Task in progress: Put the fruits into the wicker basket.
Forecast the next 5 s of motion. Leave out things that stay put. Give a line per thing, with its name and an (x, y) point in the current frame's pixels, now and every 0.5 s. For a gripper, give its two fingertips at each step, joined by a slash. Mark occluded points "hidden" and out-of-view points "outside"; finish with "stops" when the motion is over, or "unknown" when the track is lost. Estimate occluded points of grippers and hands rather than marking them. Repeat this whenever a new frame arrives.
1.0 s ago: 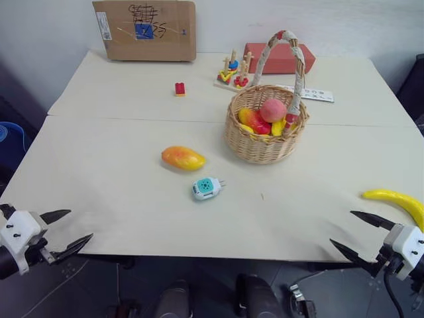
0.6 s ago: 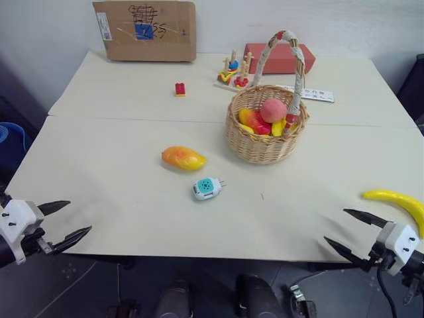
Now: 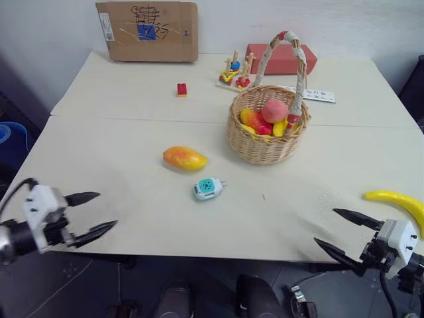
white and teal plug adapter: (208, 188) (208, 188) (217, 193) (131, 186) (62, 178) (72, 181) (72, 181) (72, 181) (72, 181) hidden (66, 189)
orange-yellow mango: (184, 158) (184, 158) (187, 158) (184, 158) (184, 158) (187, 158) (221, 125) (254, 91) (264, 116) (264, 123) (255, 123)
left gripper: (101, 193)/(118, 221) (197, 179)/(214, 203) (221, 182)/(230, 201) (134, 178)/(148, 189) (64, 171)/(79, 167) (144, 123)/(155, 154) (194, 101)/(207, 128) (245, 79)/(258, 103) (253, 79)/(270, 102) (189, 130)/(197, 160) (185, 164)/(189, 195)
right gripper: (333, 209)/(313, 238) (299, 189)/(283, 223) (290, 197)/(274, 229) (278, 186)/(263, 222) (259, 166)/(244, 201) (294, 163)/(278, 199) (309, 163)/(287, 195) (325, 163)/(296, 191) (336, 168)/(303, 193) (407, 222)/(384, 242) outside

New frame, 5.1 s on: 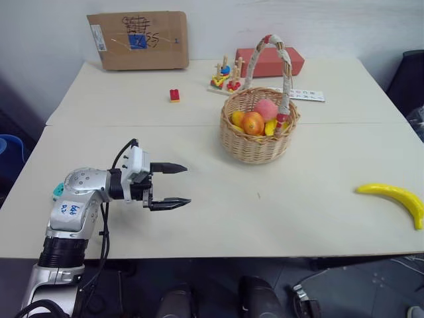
white and teal plug adapter: (66, 189) (66, 189) (65, 190) (63, 189) (67, 184) (56, 193) (60, 189) (60, 189) (60, 189) (61, 189) (66, 186)
orange-yellow mango: (253, 123) (255, 123) (255, 123) (254, 123) (263, 123) (249, 120) (252, 119) (252, 119) (253, 119) (272, 116) (350, 113)
yellow banana: (397, 199) (395, 201) (385, 197) (353, 158) (351, 94) (304, 73) (264, 89) (266, 111) (266, 111) (287, 111) (377, 114)
wicker basket: (260, 114) (262, 113) (263, 113) (262, 112) (271, 112) (257, 109) (260, 109) (260, 109) (260, 109) (281, 107) (364, 108)
left gripper: (187, 169)/(191, 200) (191, 167)/(197, 199) (188, 164)/(197, 195) (179, 149)/(194, 176) (173, 141)/(190, 167) (176, 134)/(194, 159) (176, 132)/(195, 157) (175, 131)/(194, 155) (178, 128)/(196, 153) stops
right gripper: outside outside (383, 195)/(380, 200) (349, 161)/(347, 164) (345, 106)/(342, 104) (304, 84)/(301, 83) (283, 85)/(276, 90) (323, 73)/(299, 93) (296, 102)/(273, 117) (305, 102)/(292, 106) (400, 103)/(389, 107)

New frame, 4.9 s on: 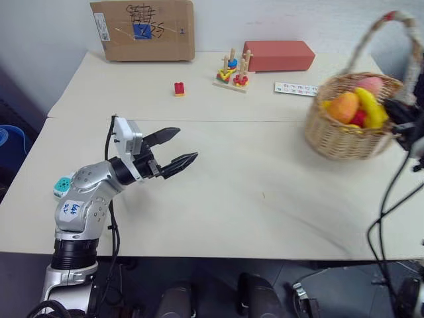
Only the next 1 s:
orange-yellow mango: (343, 108) (378, 132) (376, 134)
yellow banana: (372, 109) (400, 134) (400, 136)
wicker basket: (360, 103) (380, 129) (381, 132)
left gripper: (181, 129)/(198, 153) (180, 127)/(197, 152) (153, 158)/(168, 183)
right gripper: (394, 98)/(383, 101) (421, 123)/(412, 129) outside

